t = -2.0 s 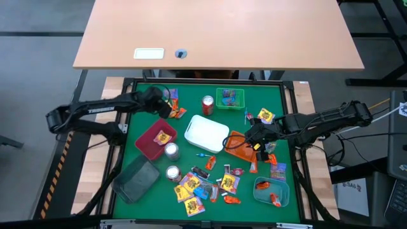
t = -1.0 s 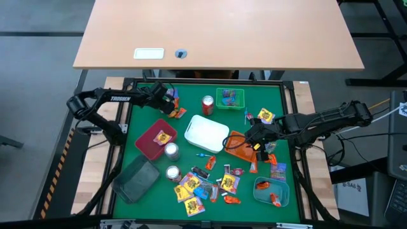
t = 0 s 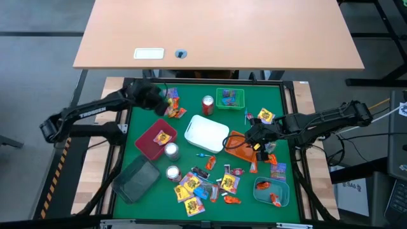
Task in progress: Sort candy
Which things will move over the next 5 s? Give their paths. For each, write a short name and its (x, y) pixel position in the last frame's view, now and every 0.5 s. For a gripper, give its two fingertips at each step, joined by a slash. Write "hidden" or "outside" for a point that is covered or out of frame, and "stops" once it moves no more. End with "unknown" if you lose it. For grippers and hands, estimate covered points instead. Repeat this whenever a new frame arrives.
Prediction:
yellow candy packet: (168, 107) (158, 133) stops
purple candy packet: (170, 93) (170, 93) (170, 93) (170, 93) (170, 93) (171, 93) (175, 91) (179, 90) (188, 86) (208, 82) (228, 83)
robot's left gripper: (169, 105)/(169, 105) (159, 131)/(159, 131) (162, 125)/(164, 128) (169, 95)/(172, 97) (170, 91)/(174, 93) (170, 96)/(174, 98) (172, 97)/(172, 97) (177, 95)/(177, 95) (192, 91)/(192, 91) (210, 86)/(210, 86) (233, 88)/(233, 88)
robot's right gripper: (246, 147)/(246, 141) (246, 147)/(246, 141) (246, 147)/(246, 141) (246, 147)/(245, 141) (245, 147)/(244, 141) (245, 147)/(244, 141) (245, 147)/(244, 141) (240, 135)/(240, 129) (239, 133)/(239, 127) (239, 133)/(239, 127) (243, 131)/(243, 125)

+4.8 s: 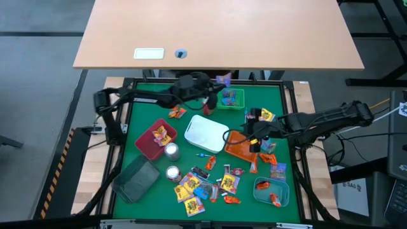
purple candy packet: (223, 80) (235, 88) (234, 96) (234, 101) (234, 101) (234, 101) (234, 101) (233, 101) hidden hidden hidden
yellow candy packet: (266, 116) (266, 116) (266, 116) (266, 116) (266, 116) (266, 115) (265, 112) (264, 110) (257, 106) (249, 101) (242, 97)
robot's left gripper: (226, 85)/(226, 85) (236, 92)/(236, 92) (234, 93)/(236, 95) (234, 93)/(236, 96) (235, 94)/(236, 97) (235, 95)/(237, 97) (235, 95)/(237, 98) (239, 97)/(241, 100) stops
robot's right gripper: (240, 132)/(240, 126) (246, 130)/(246, 124) (251, 118)/(253, 112) (260, 108)/(263, 104) (263, 107)/(266, 104) (263, 114)/(267, 111) (266, 115)/(266, 115) (263, 108)/(263, 108) (255, 96)/(255, 96) (244, 93)/(244, 93) (242, 97)/(242, 97)

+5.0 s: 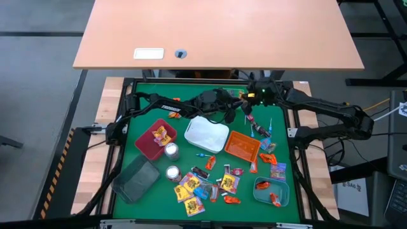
yellow candy packet: (242, 97) (241, 96) (240, 96) (240, 96) (239, 97) (224, 106) (180, 114) (162, 134) (151, 139) (151, 141) (150, 143)
robot's left gripper: (241, 99)/(243, 102) (238, 97)/(240, 100) (238, 98)/(240, 101) (240, 100)/(240, 100) (239, 102)/(239, 102) (219, 108)/(219, 108) (174, 117)/(174, 117) (152, 134)/(152, 134) (149, 134)/(151, 137) (167, 129)/(170, 134) (181, 110)/(184, 114)

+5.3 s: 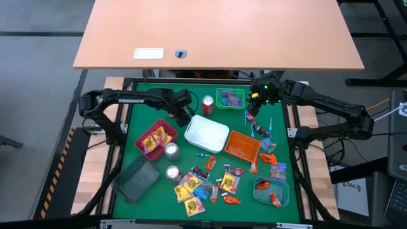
orange wrapped candy: hidden hidden hidden hidden (188, 112) (199, 117) (210, 122) (213, 126) (214, 128) (216, 128) (218, 128)
robot's left gripper: (181, 110)/(184, 113) (180, 112)/(182, 116) (181, 114)/(181, 115) (182, 113)/(182, 113) (186, 114)/(186, 114) (202, 119)/(202, 119) (210, 123)/(210, 123) (211, 127)/(211, 127) stops
robot's right gripper: (246, 100)/(249, 96) (246, 100)/(249, 96) (246, 100)/(249, 96) (246, 100)/(249, 96) (242, 103)/(244, 98) (232, 104)/(233, 98) (221, 119)/(220, 113) (219, 128)/(217, 122) (217, 129)/(216, 123) (217, 127)/(216, 126) (217, 127)/(217, 126)

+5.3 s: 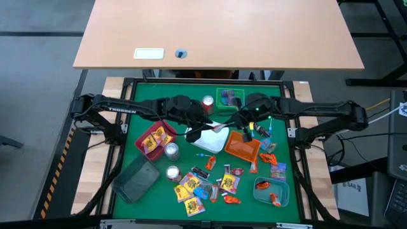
orange wrapped candy: (219, 128) (236, 149) (253, 171) (267, 188) (269, 189) stops
orange wrapped candy: hidden hidden hidden hidden hidden hidden hidden (176, 104) (176, 103) (180, 99) (186, 109)
robot's left gripper: (213, 124)/(213, 128) (212, 124)/(212, 129) (212, 122)/(212, 127) (211, 122)/(211, 127) (193, 106)/(195, 109) (180, 95)/(183, 97) (175, 98)/(179, 101) (175, 104)/(179, 107) (176, 106)/(178, 107) (178, 104)/(179, 105) (186, 110)/(186, 110)
robot's right gripper: (224, 127)/(224, 126) (239, 144)/(238, 144) (262, 172)/(261, 171) (274, 188)/(274, 188) (275, 189)/(275, 188) (275, 192)/(275, 185) (273, 191)/(273, 184) (269, 188)/(269, 180) (267, 185)/(266, 177) (253, 165)/(254, 157) (241, 146)/(242, 138)

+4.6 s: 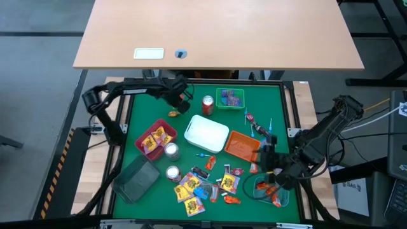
orange wrapped candy: (181, 98) (187, 112) (200, 135) (200, 140) (200, 145) (201, 144) hidden hidden (270, 190) (266, 191) (264, 192)
robot's left gripper: (179, 103)/(180, 104) (187, 115)/(187, 115) (199, 138)/(199, 138) (200, 146)/(200, 146) (201, 146)/(200, 147) (201, 141)/(201, 144) (200, 134)/(200, 139) (199, 126)/(200, 131) (197, 124)/(198, 129) (188, 114)/(191, 119) (180, 103)/(182, 107)
robot's right gripper: (251, 160)/(252, 152) (237, 143)/(238, 135) (217, 142)/(216, 134) (208, 147)/(206, 139) (205, 145)/(204, 142) (205, 143)/(205, 143) (227, 146)/(227, 146) (257, 172)/(257, 172) (271, 188)/(271, 187) (271, 190)/(270, 185) (270, 190)/(270, 184)

